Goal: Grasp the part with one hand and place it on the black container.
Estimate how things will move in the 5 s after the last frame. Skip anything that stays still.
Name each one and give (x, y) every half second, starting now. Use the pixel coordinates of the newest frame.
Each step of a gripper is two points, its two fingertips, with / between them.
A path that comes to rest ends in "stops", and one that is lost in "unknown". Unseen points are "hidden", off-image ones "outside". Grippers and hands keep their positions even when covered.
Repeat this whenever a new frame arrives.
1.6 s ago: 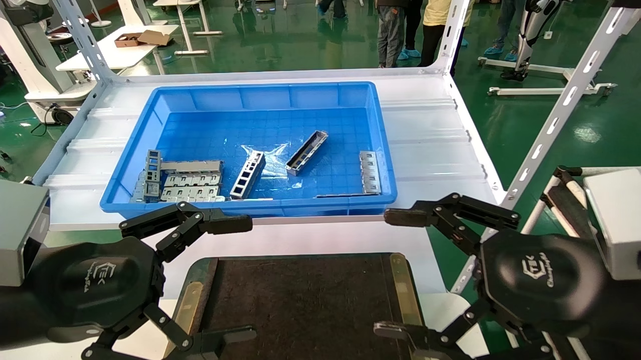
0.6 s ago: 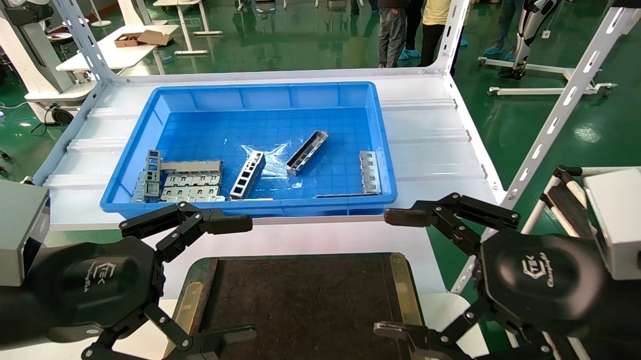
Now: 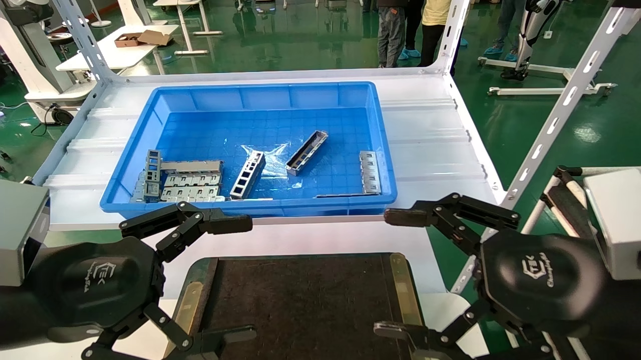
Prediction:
gray metal channel part: (306, 152) (306, 152) (306, 152) (306, 152) (306, 152) (306, 152) (306, 152) (306, 152) (312, 155) (313, 134) (327, 88)
robot's left gripper: (245, 317)/(244, 231) (254, 287)/(247, 212) (278, 199)/(260, 152) (304, 148)/(280, 116) (318, 138)/(292, 112) (316, 153)/(291, 128) (313, 163)/(288, 141) (310, 165)/(290, 148) (307, 162)/(297, 154) (307, 144)/(301, 139) (314, 104)/(307, 96)
robot's right gripper: (417, 319)/(418, 231) (417, 319)/(418, 231) (417, 319)/(418, 231) (417, 319)/(418, 231) (417, 319)/(418, 231) (417, 319)/(418, 231) (416, 318)/(417, 232) (410, 308)/(411, 238) (402, 287)/(403, 252) (400, 273)/(400, 265) (400, 271)/(400, 267)

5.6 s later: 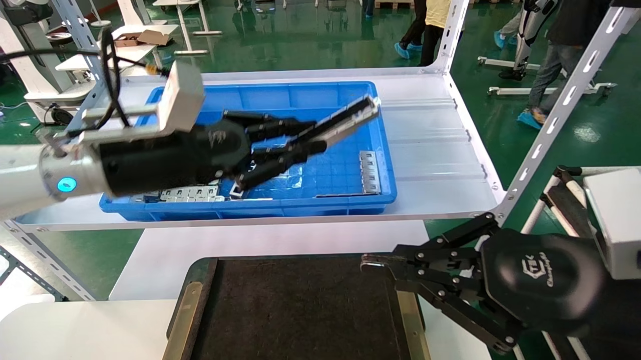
gray metal channel part: (334, 126) (338, 264) (326, 325) (317, 326) (311, 312) (305, 299) (299, 302) (298, 308) stops
robot's left gripper: (315, 141)/(310, 129) (319, 266)/(315, 252) (313, 339)/(308, 327) (310, 337)/(303, 330) (308, 316)/(300, 314) (306, 303)/(298, 303) (300, 310)/(292, 311) (296, 321)/(287, 322) (305, 312)/(289, 315) (314, 302)/(286, 302) (309, 326)/(279, 312)
robot's right gripper: (400, 271)/(400, 267) (400, 271)/(400, 267) (400, 271)/(400, 267) (400, 271)/(400, 267) (400, 271)/(400, 267) (400, 271)/(400, 267) (400, 271)/(400, 267) (400, 272)/(400, 266) (400, 282)/(401, 257) (407, 303)/(409, 241) (415, 316)/(416, 233)

